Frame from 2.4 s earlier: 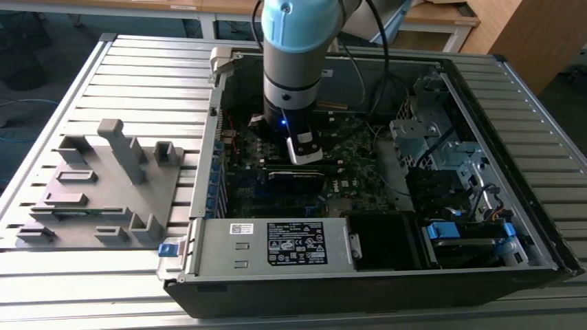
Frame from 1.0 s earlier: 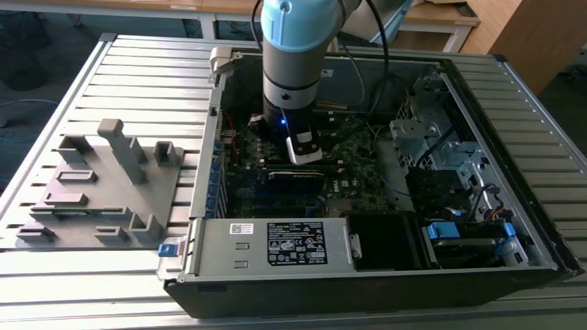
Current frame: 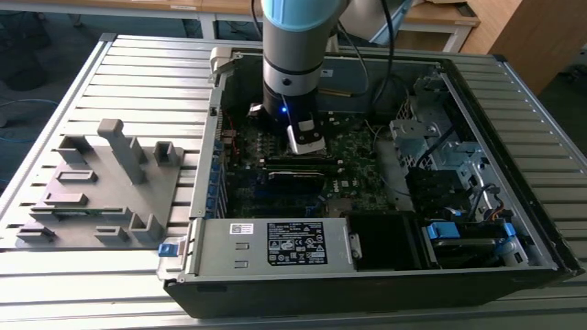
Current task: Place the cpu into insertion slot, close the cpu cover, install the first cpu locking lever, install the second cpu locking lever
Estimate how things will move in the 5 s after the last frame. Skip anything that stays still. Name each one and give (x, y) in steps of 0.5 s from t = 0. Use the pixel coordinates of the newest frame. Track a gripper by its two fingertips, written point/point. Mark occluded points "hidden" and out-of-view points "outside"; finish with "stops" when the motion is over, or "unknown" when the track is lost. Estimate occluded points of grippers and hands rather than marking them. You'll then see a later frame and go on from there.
gripper: (286, 147)/(286, 147) (287, 146)/(287, 146) (288, 149)/(288, 149) (288, 149)/(288, 149) (288, 147)/(288, 147) (290, 144)/(290, 144) (295, 142)/(295, 142) (301, 141)/(301, 141) (304, 140)/(304, 140) stops

